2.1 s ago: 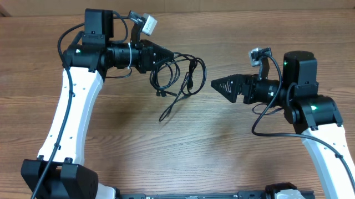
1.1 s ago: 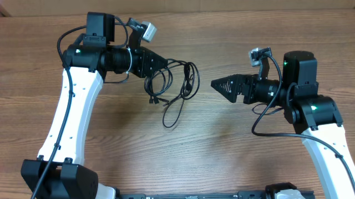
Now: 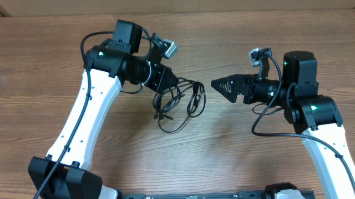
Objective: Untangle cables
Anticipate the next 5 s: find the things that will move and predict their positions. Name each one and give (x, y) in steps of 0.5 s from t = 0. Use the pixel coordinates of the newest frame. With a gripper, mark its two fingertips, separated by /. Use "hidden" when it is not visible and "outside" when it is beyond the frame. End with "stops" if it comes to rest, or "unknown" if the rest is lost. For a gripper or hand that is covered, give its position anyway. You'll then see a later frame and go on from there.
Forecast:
tangled black cable bundle: (179, 101) (180, 107) (183, 109) (196, 100) (212, 93) (216, 94) (210, 90) (192, 81) (187, 80) (188, 82) (192, 82)
robot's left gripper: (177, 82)/(178, 82) (181, 92)/(181, 92) (184, 95)/(184, 95) (200, 81)/(200, 81) (212, 73)/(212, 73) (215, 70)/(215, 70) (202, 64)/(202, 64) (178, 52)/(178, 52) (176, 53)/(176, 53) (181, 57)/(181, 57) (185, 59)/(185, 59)
robot's right gripper: (214, 84)/(230, 82) (214, 83)/(230, 82) (225, 80)/(245, 88) (237, 83)/(256, 88) (240, 85)/(254, 89) (245, 87)/(249, 89) (266, 93)/(266, 93) (282, 97)/(282, 97) (234, 81)/(258, 90) (223, 83)/(235, 87) (214, 90)/(226, 92)

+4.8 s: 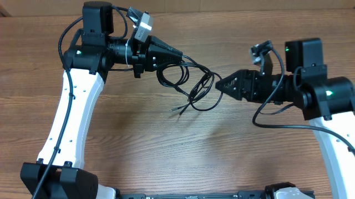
tangled black cable bundle: (190, 82) (195, 83) (196, 82) (196, 85) (196, 89) (195, 90) (197, 90) (200, 90) (204, 91) (208, 92) (210, 90)
robot's left gripper: (181, 56)/(181, 57) (187, 60)/(187, 60) (180, 58)/(180, 58) (175, 56)/(175, 56) (176, 57)/(176, 57) (198, 62)/(198, 62) (204, 62)/(204, 62) (189, 58)/(189, 58) (171, 51)/(171, 51) (143, 41)/(143, 41) (150, 44)/(151, 49)
robot's right gripper: (217, 88)/(229, 89) (224, 90)/(224, 90) (256, 94)/(256, 94) (271, 99)/(272, 100) (240, 91)/(262, 101) (213, 91)/(229, 94) (216, 83)/(231, 86) (230, 89)/(231, 89) (231, 89)/(239, 92) (234, 93)/(248, 98) (238, 98)/(253, 103)

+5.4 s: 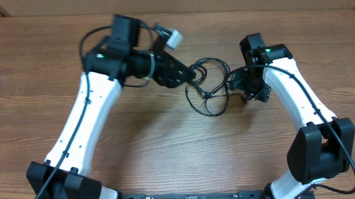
tangled black cable bundle: (210, 86) (211, 86) (212, 86) (211, 89) (214, 95) (228, 90) (230, 94) (226, 99) stops
robot's left gripper: (182, 66)/(194, 74) (178, 72)/(198, 77) (176, 73)/(198, 75) (174, 74)/(197, 75) (170, 76)/(193, 78) (192, 68)/(204, 70) (199, 65)/(216, 55) (201, 74)/(221, 63) (195, 78)/(217, 66) (190, 80)/(212, 68) (185, 82)/(209, 70)
robot's right gripper: (234, 90)/(256, 97) (230, 62)/(252, 73) (223, 58)/(242, 64) (212, 73)/(226, 76) (223, 84)/(223, 84) (238, 67)/(238, 67) (245, 63)/(245, 63) (240, 72)/(259, 69) (236, 73)/(262, 79) (236, 89)/(256, 97) (241, 95)/(241, 95)

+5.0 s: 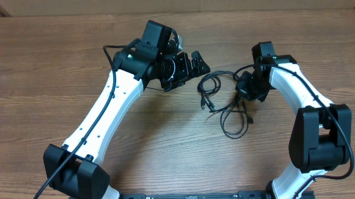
tangled black cable bundle: (224, 100) (231, 91) (233, 86) (224, 87) (218, 92) (196, 99) (182, 99) (194, 99) (207, 103) (202, 102) (210, 101)
robot's left gripper: (185, 82)/(209, 70) (181, 80)/(203, 66) (188, 84)/(208, 65) (198, 77)/(216, 54) (199, 72)/(208, 61) (191, 66)/(192, 66) (191, 64)/(191, 64) (203, 59)/(203, 59) (215, 62)/(215, 62) (212, 68)/(212, 68) (205, 72)/(205, 72)
robot's right gripper: (241, 95)/(241, 95) (238, 65)/(238, 65) (240, 56)/(240, 56) (230, 58)/(230, 58) (220, 65)/(220, 65) (230, 81)/(236, 82) (222, 93)/(236, 89) (219, 92)/(232, 89) (201, 102)/(212, 99) (211, 95)/(212, 95) (236, 91)/(236, 91)

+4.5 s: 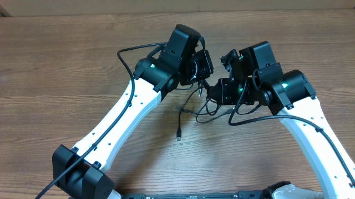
tangled black cable bundle: (202, 102) (210, 101) (213, 85) (212, 71) (191, 67) (171, 63) (159, 62) (147, 60) (126, 60) (108, 60) (125, 57)
robot's left gripper: (212, 68)/(212, 68) (205, 72)/(205, 72) (206, 63)/(207, 63) (192, 51)/(192, 51) (156, 38)/(156, 38) (116, 29)/(116, 28) (106, 26)/(106, 26) (103, 25)/(103, 25) (91, 23)/(91, 22) (87, 22)/(87, 22) (107, 13)/(107, 12)
robot's right gripper: (211, 95)/(212, 95) (236, 91)/(236, 91) (267, 90)/(267, 90) (274, 90)/(275, 90) (275, 90)/(275, 90) (275, 91)/(275, 91) (274, 87)/(290, 97) (272, 85)/(294, 98) (261, 87)/(291, 97) (230, 97)/(250, 94) (227, 92)/(247, 91)

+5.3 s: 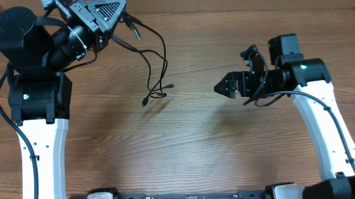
tangled black cable bundle: (145, 54) (149, 50) (155, 49) (153, 48) (152, 46) (150, 44) (149, 47) (148, 61) (145, 62) (144, 61) (143, 60)
robot's left gripper: (124, 2)/(124, 2) outside outside outside outside outside outside outside outside outside outside
robot's right gripper: (217, 90)/(238, 90) (187, 96)/(208, 98) (169, 97)/(190, 97) (166, 86)/(188, 89) (164, 72)/(182, 74) (157, 77)/(176, 76) (162, 99)/(183, 97) (156, 138)/(169, 125) (145, 165)/(152, 145) (151, 168)/(151, 161) (163, 149)/(167, 143)

